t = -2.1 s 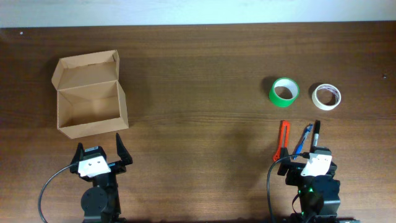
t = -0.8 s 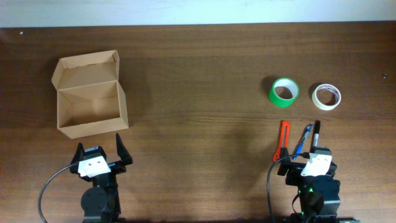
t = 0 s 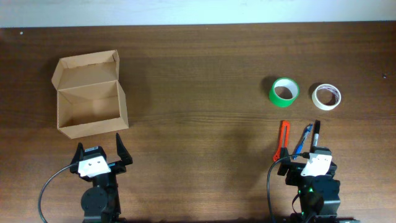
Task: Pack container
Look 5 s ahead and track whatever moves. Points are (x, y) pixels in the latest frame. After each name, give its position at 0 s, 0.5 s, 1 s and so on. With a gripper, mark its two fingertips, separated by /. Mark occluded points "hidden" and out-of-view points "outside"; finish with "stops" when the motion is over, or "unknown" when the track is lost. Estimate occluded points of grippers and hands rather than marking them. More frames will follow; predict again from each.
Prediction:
open cardboard box: (90, 94) (90, 94) (90, 94) (90, 94) (90, 94) (90, 94) (90, 94) (90, 94) (91, 93) (103, 75) (114, 58)
robot's left gripper: (82, 144)/(116, 135) (82, 144)/(116, 135) (81, 144)/(115, 134) (47, 110)/(87, 96) (33, 63)/(73, 52) (55, 70)/(90, 62) (75, 72)/(107, 65) (97, 88)/(119, 83) (98, 98)/(121, 93) (115, 102)/(121, 100) (126, 97)/(126, 97)
robot's right gripper: (286, 149)/(319, 152) (286, 149)/(319, 152) (282, 145)/(314, 147) (302, 107)/(338, 111) (378, 68)/outside (392, 93)/outside stops

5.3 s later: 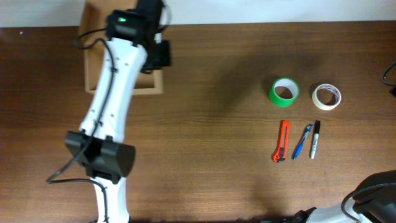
open cardboard box: (122, 46) (169, 62) (194, 84) (200, 85) (200, 92) stops
green tape roll: (284, 92) (284, 92) (284, 92) (284, 92) (284, 92) (284, 92) (284, 92) (284, 92) (285, 93) (286, 94) (282, 83)
robot's left gripper: (158, 64)/(158, 64) (215, 77)/(215, 77) (225, 99)/(225, 99) (231, 99)/(231, 99) (217, 98)/(243, 97) (182, 45)/(214, 44) (45, 29)/(80, 16) outside/(32, 42) stops
robot's right gripper: (393, 91)/outside (393, 91)/outside (393, 91)/outside (393, 91)/outside (393, 91)/outside (393, 91)/outside (395, 78)/outside (322, 59)/(343, 71) (292, 84)/(308, 93) (291, 95)/(303, 102) (297, 103)/(297, 103)

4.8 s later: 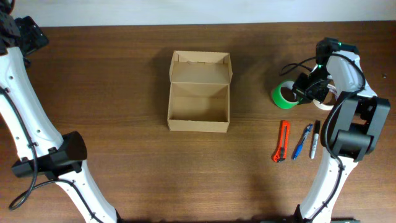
green tape roll: (286, 94) (274, 59) (237, 61) (200, 90) (193, 99) (191, 104) (188, 108) (186, 110) (186, 110) stops
robot's right gripper: (297, 102)/(297, 102) (307, 66)/(307, 66) (241, 59)/(241, 59) (212, 90)/(212, 90) (201, 91)/(202, 91) (201, 100)/(201, 99) (199, 106)/(199, 105) (193, 107)/(198, 104) (200, 102)/(206, 98) (300, 46)/(317, 44) (334, 90)/(346, 96)

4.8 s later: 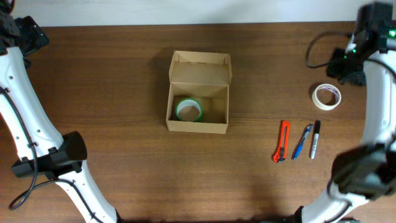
white tape roll: (326, 97) (326, 97) (326, 97) (324, 98) (338, 70) (297, 77) (242, 93) (207, 102) (200, 101) (194, 100) (192, 101)
robot's right gripper: (332, 77)/(346, 82) (332, 92)/(344, 99) (330, 98)/(341, 106) (332, 108)/(332, 108) (343, 87)/(343, 87) (284, 39)/(284, 39) (228, 88)/(228, 88) (218, 101)/(219, 101) (210, 94)/(211, 94) (204, 96)/(204, 96) (195, 101)/(195, 101)

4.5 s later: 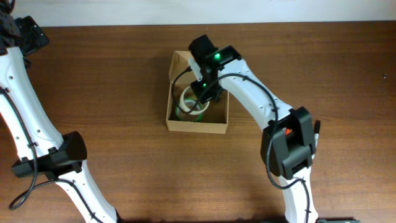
white tape roll: (194, 100) (192, 101) (189, 103) stops
orange box cutter: (282, 142) hidden hidden hidden (282, 142) (282, 142) (282, 142) (282, 142) (290, 108) (278, 72) (230, 80)
robot's right gripper: (204, 96)/(204, 96) (195, 101)/(195, 101) (194, 100)/(199, 97) (197, 84)/(204, 79) (282, 41)/(305, 36) (293, 117)/(308, 120) (280, 131)/(293, 136) (277, 144)/(289, 148) (282, 136)/(283, 136) (298, 61)/(300, 61) (222, 84)/(223, 82)

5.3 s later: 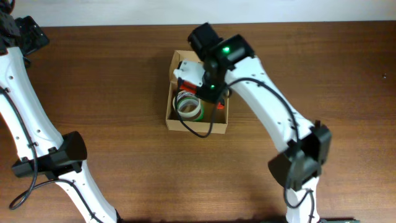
orange box cutter: (202, 96) (201, 101) (196, 112) (194, 116) (195, 120) hidden hidden hidden hidden hidden hidden
robot's right gripper: (205, 94)/(206, 93) (203, 100)/(203, 98) (201, 111)/(201, 110) (198, 115)/(199, 113) (201, 124)/(202, 117) (201, 118)/(206, 102) (286, 65)/(313, 49) (316, 109)/(334, 114) (300, 123)/(312, 130) (291, 141)/(302, 149) (292, 140)/(303, 149)

